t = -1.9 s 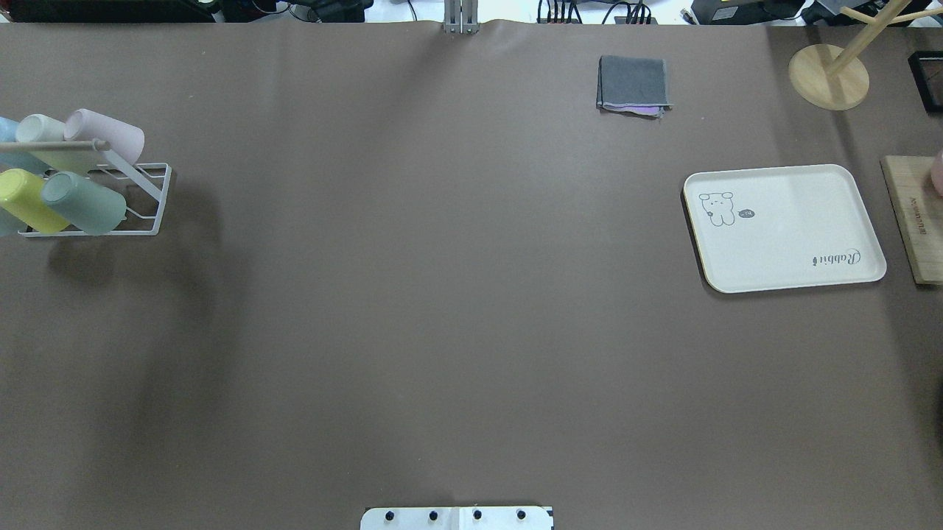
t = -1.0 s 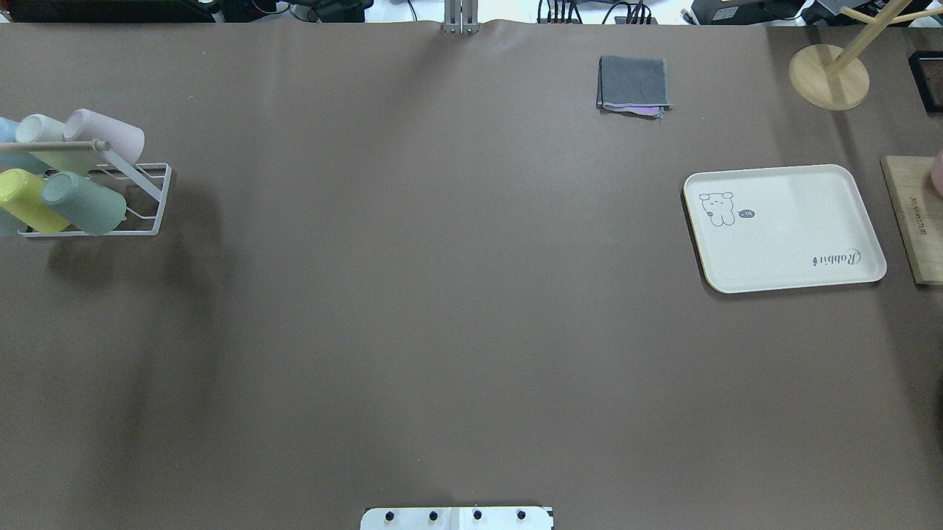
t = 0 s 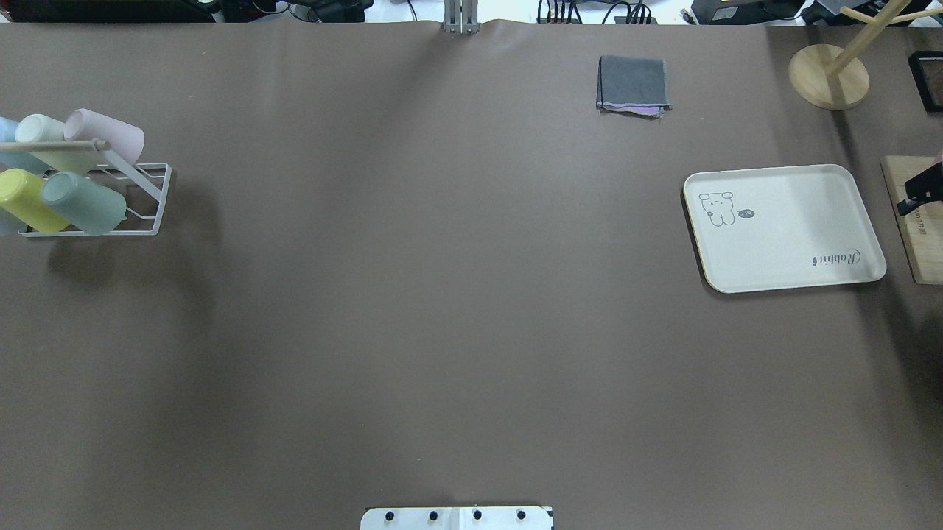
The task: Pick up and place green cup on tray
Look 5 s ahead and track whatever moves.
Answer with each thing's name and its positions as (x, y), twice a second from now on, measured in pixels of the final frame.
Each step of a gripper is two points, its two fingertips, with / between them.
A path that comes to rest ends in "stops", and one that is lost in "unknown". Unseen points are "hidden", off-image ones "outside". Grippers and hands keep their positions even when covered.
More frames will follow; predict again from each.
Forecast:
white rabbit tray: (784, 228) (784, 228) (784, 228) (784, 228) (784, 226) (785, 221) (779, 213) (751, 192) (722, 171) (603, 174) (509, 205)
robot's left gripper: outside outside (41, 179)/(84, 232) (84, 167)/(87, 236) (86, 171)/(56, 230) (92, 215)/(47, 261) (88, 237)/(31, 268) (87, 240)/(24, 260) (102, 246)/(40, 263) (88, 235)/(26, 253) (100, 229)/(40, 248)
robot's right gripper: (903, 213)/outside (871, 230)/(922, 235) (860, 238)/(909, 241) (859, 241)/(887, 242) (859, 240)/(880, 241) (868, 243)/(873, 243) (868, 239)/(872, 239) (854, 218)/(857, 218) (814, 192)/(817, 193) (699, 189)/(701, 190) (588, 215)/(591, 215)

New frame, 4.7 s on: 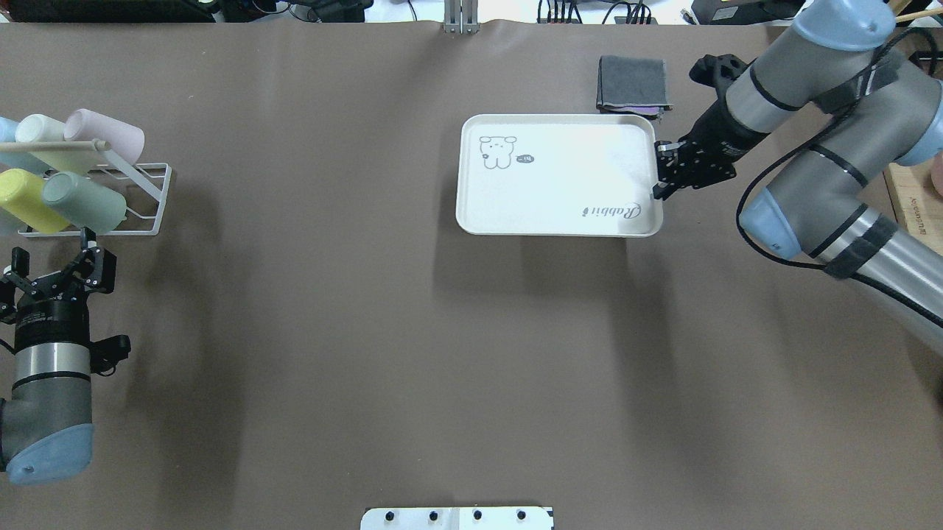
white rabbit tray: (558, 175) (479, 223) (405, 269) (409, 281) (412, 293) (415, 305) stops
green cup: (84, 203) (84, 203) (84, 203) (82, 203) (81, 202) (79, 202) (77, 200) (79, 197) (77, 194) (60, 186) (31, 175)
robot's left gripper: (88, 232)/(26, 250) (103, 226)/(44, 246) (105, 216)/(46, 237) (107, 208)/(50, 230) (113, 196)/(57, 220) (110, 190)/(55, 213) (109, 183)/(55, 208) (110, 178)/(62, 201) (101, 174)/(61, 193) (83, 166)/(42, 186) (65, 157)/(21, 176)
robot's right gripper: (652, 196)/(654, 197) (552, 236)/(555, 236) (504, 294)/(506, 295) (504, 316)/(507, 316) (511, 311)/(515, 312) (534, 254)/(580, 263) (656, 226)/(704, 230) (804, 214)/(850, 214) (912, 220)/outside outside outside

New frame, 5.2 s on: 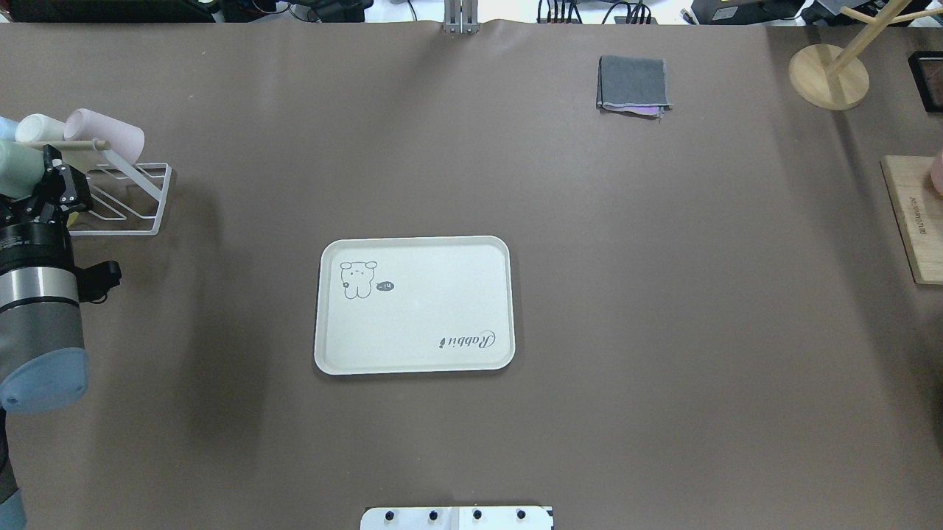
green cup: (16, 169) (31, 161) (80, 168) (195, 195) (297, 220) (368, 219) (405, 235) (423, 256) (431, 266) stops
robot's left gripper: (51, 151)/(3, 168) (60, 140)/(24, 159) (141, 148)/(141, 181) (220, 177)/(240, 216) (296, 204)/(322, 242) (373, 199)/(398, 234) (410, 228)/(434, 258) (427, 252)/(449, 281) (433, 253)/(455, 284) (433, 253)/(455, 285) (427, 255)/(454, 292)

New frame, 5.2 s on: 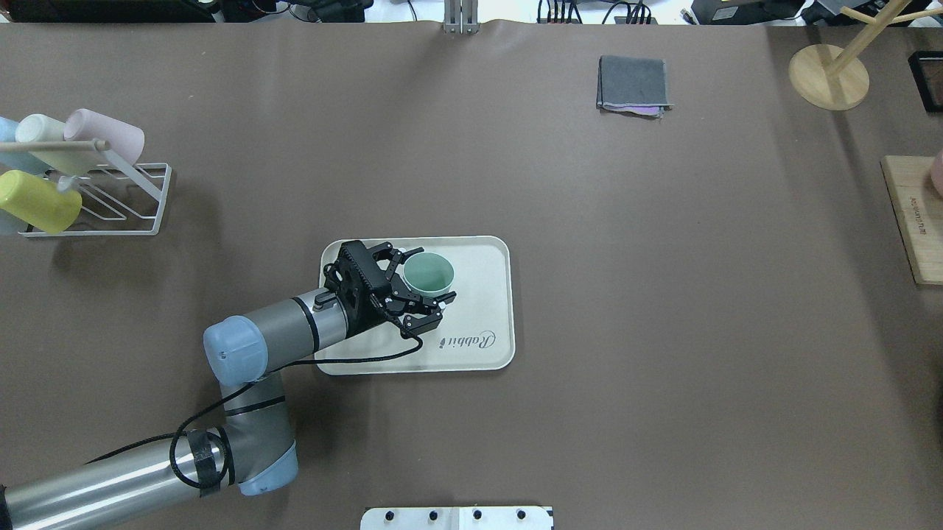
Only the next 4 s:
green cup: (427, 277) (424, 282) (413, 293) stops
robot's left gripper: (424, 255)/(453, 294) (417, 258)/(447, 299) (393, 281)/(422, 326) (373, 256)/(405, 307) (342, 128)/(386, 176) (161, 20)/(220, 54) outside outside outside

